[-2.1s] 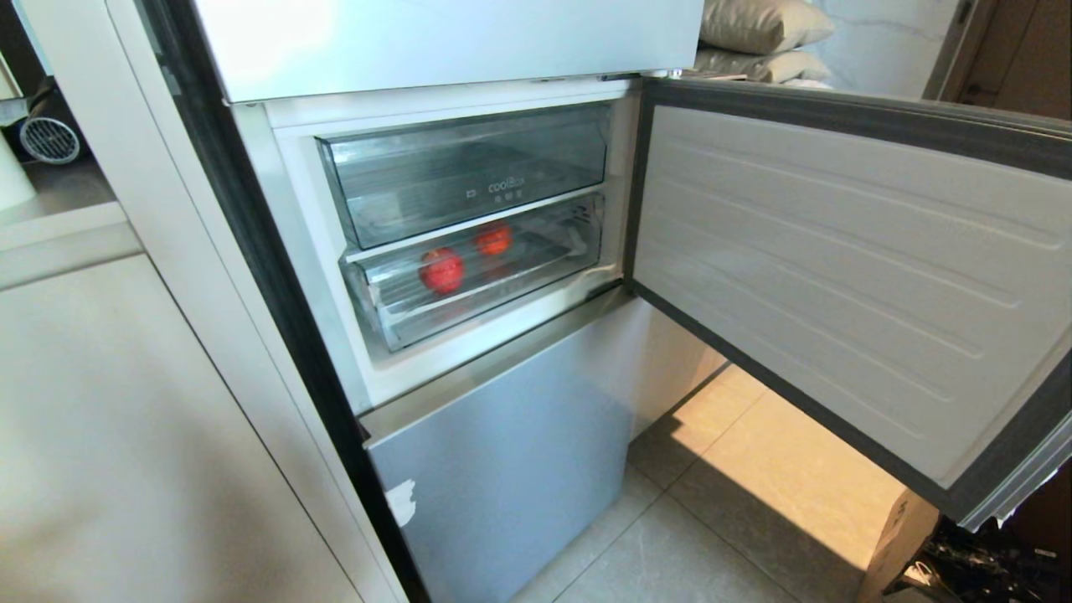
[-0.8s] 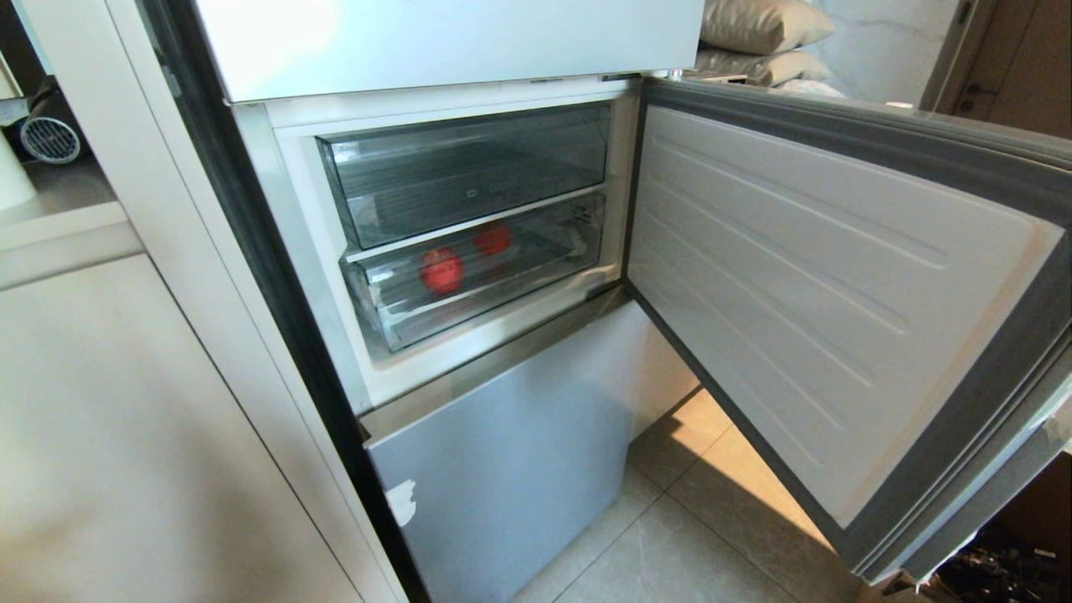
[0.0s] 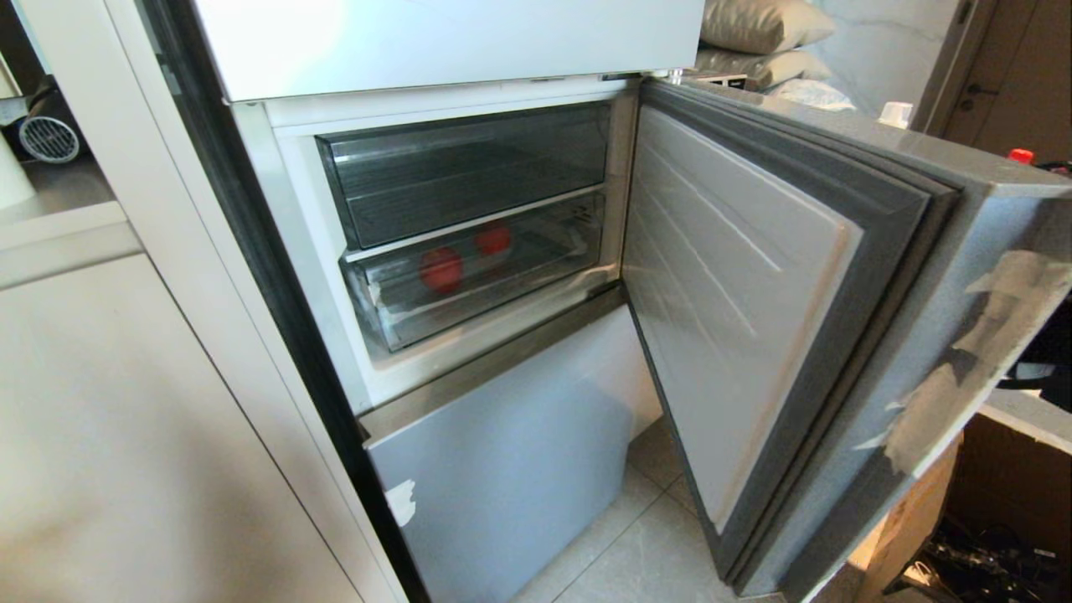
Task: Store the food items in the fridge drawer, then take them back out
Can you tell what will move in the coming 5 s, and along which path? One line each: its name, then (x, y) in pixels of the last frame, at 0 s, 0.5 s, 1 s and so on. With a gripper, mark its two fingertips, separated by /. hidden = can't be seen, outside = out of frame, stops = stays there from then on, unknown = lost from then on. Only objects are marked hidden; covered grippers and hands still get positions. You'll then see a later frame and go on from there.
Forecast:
silver fridge door: (836, 318) (627, 278) (472, 246) (464, 240) stops
robot's right gripper: (832, 242)/(833, 243) (648, 220)/(649, 221) (562, 257)/(563, 258) (673, 306)/(674, 307) (984, 439)/(986, 438) outside outside stops

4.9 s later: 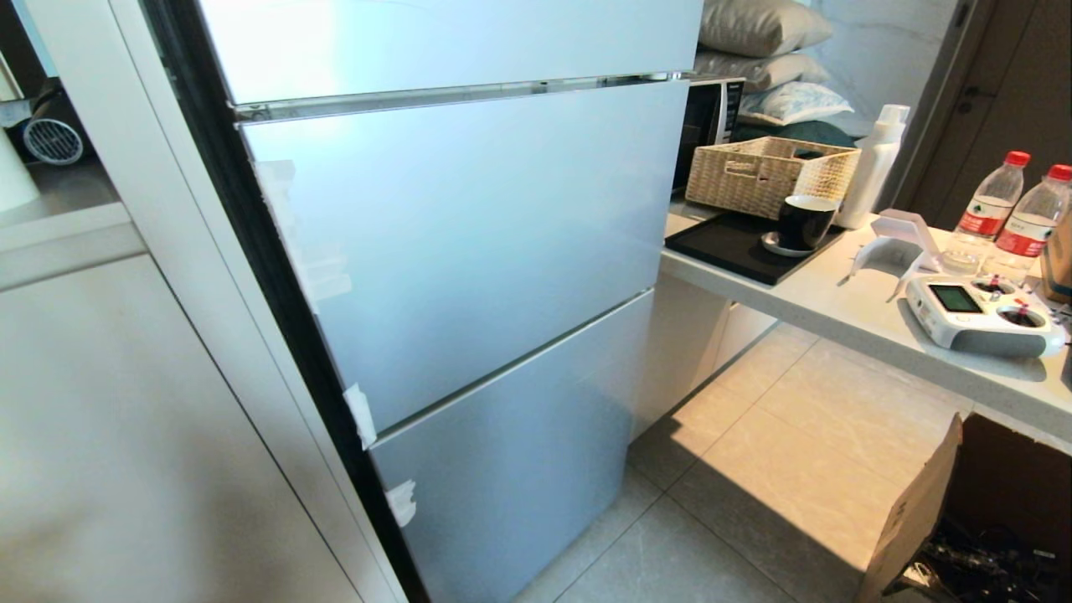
robot's left gripper: outside outside (18, 574)/(21, 575) (86, 315)/(88, 313) (117, 242)/(119, 240) (216, 224)/(219, 223) (235, 219)/(237, 217) (255, 222)/(258, 221) (263, 226)/(265, 224) (272, 240)/(275, 238) (290, 247)/(292, 245)

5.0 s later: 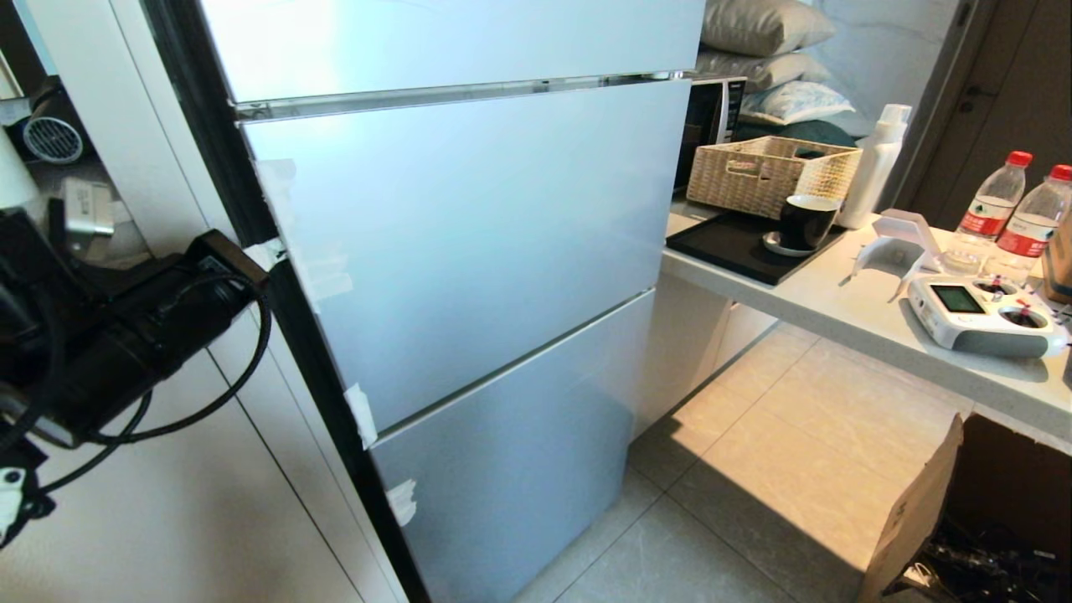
silver fridge door: (464, 240) (472, 246) (477, 254) (477, 255) (472, 249) (466, 242) (464, 240) (466, 242) (486, 255) (550, 280) (614, 306)
robot's left gripper: (290, 247)/(292, 245) (311, 248)/(313, 247) (323, 292)/(324, 291) (327, 357)/(328, 356) (185, 254)/(187, 252) (225, 207)/(227, 205) (257, 207)/(260, 205) (286, 212)/(288, 211) (310, 220)/(313, 218) (334, 231)/(336, 229) (403, 294)/(405, 294)

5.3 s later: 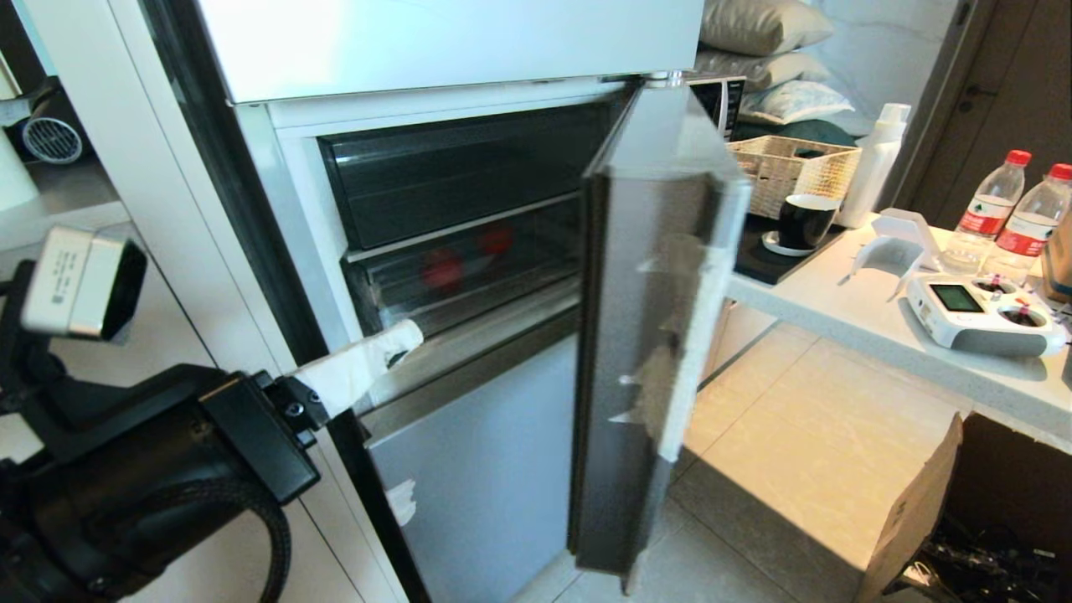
silver fridge door: (657, 323) (810, 307) (866, 281) (864, 259) (863, 252) (863, 251) (883, 256) (964, 267) (1030, 276) hidden hidden
clear plastic drawer: (479, 268) (479, 268) (479, 268) (479, 268) (479, 268) (479, 268) (507, 265) (652, 271) (788, 280) (850, 292) (911, 305)
red apple: (440, 270) (440, 270) (440, 270) (440, 270) (440, 270) (440, 270) (468, 267) (597, 268) (716, 272) (771, 280) (825, 289)
orange fruit: (492, 240) (492, 240) (492, 240) (492, 240) (492, 240) (492, 240) (519, 238) (651, 245) (776, 254) (836, 264) (895, 275)
robot's left gripper: (394, 312)/(396, 311) (283, 322)/(287, 322) outside outside outside stops

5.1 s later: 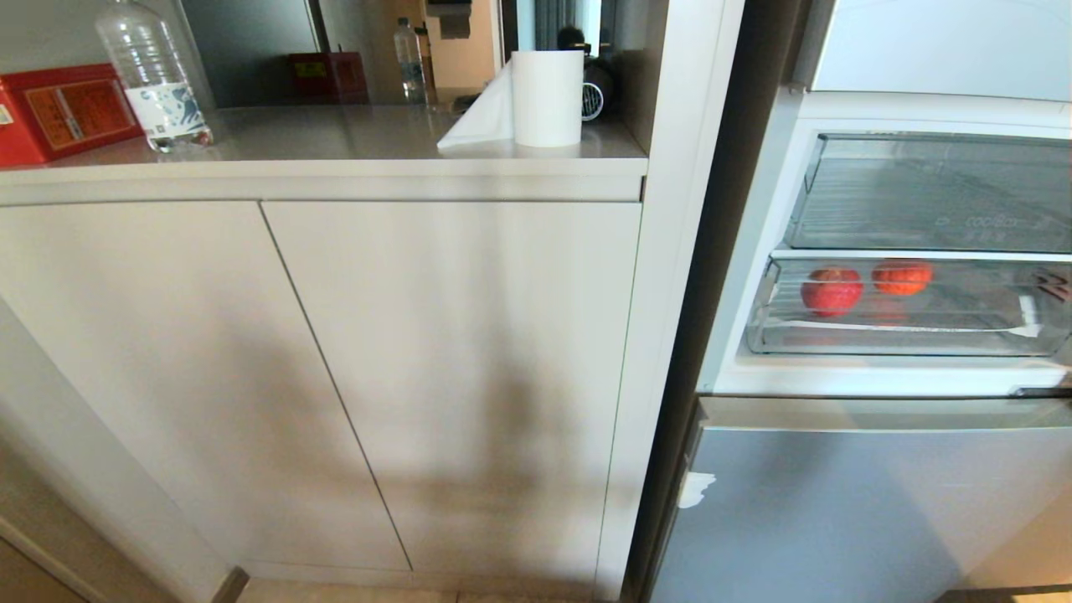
clear plastic drawer: (920, 307) (920, 307) (920, 307) (920, 307) (920, 307) (920, 307) (920, 307) (920, 307) (920, 308) (924, 314) (928, 327)
red apple: (833, 290) (833, 290) (833, 290) (833, 290) (833, 290) (833, 290) (833, 290) (833, 290) (836, 292) (847, 302) (868, 319)
orange fruit: (903, 276) (903, 276) (903, 276) (903, 276) (903, 276) (903, 276) (903, 276) (903, 276) (906, 278) (920, 284) (941, 300)
robot's right gripper: outside (852, 377)/(907, 381) (809, 323)/(877, 320) (797, 300)/(871, 296) (780, 294)/(853, 292) (765, 291)/(836, 290) (755, 286)/(825, 285) (758, 287)/(808, 286) (769, 281)/(773, 281) (778, 297)/(782, 297) (801, 331)/(815, 331)

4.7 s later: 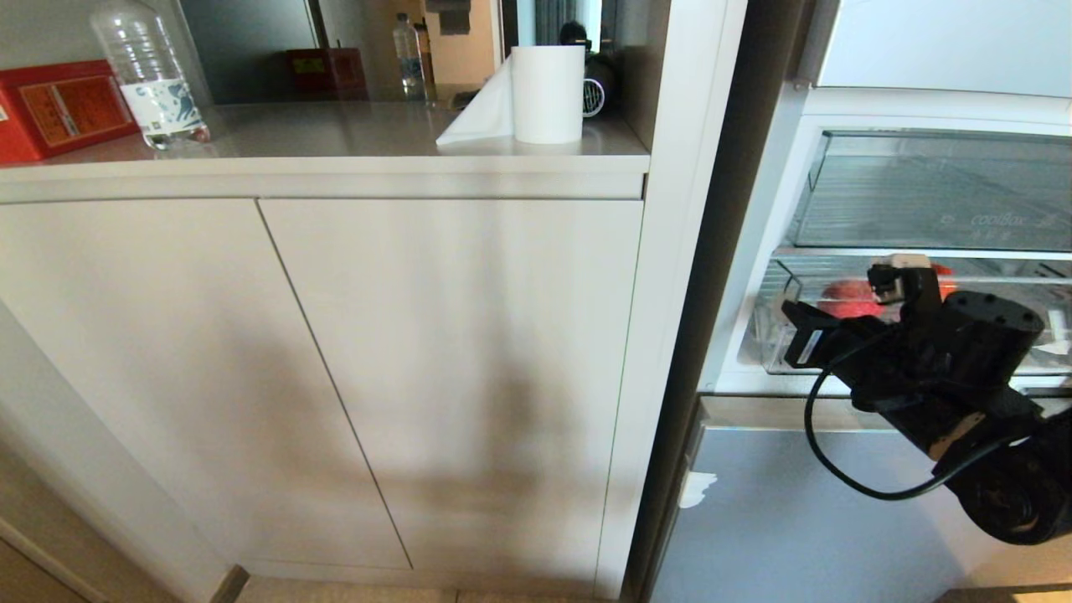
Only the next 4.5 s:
clear plastic drawer: (925, 317) (930, 332) (930, 333) (930, 333) (930, 333) (933, 346) (940, 367) stops
red apple: (851, 305) (874, 325) (876, 328) (876, 328) (876, 328) (896, 346) (930, 377) (941, 387) stops
orange fruit: (925, 286) (948, 305) (951, 307) (951, 307) (951, 307) (972, 322) (1007, 348) (1017, 357) stops
robot's right gripper: (787, 304)/(791, 304) (805, 341)/(836, 339) (880, 351)/(954, 350) (901, 281)/(999, 286) (840, 273)/(929, 274) (844, 293)/(931, 299) (919, 293)/(1004, 310) (897, 309)/(984, 321) (883, 342)/(969, 353) (876, 362)/(961, 372)

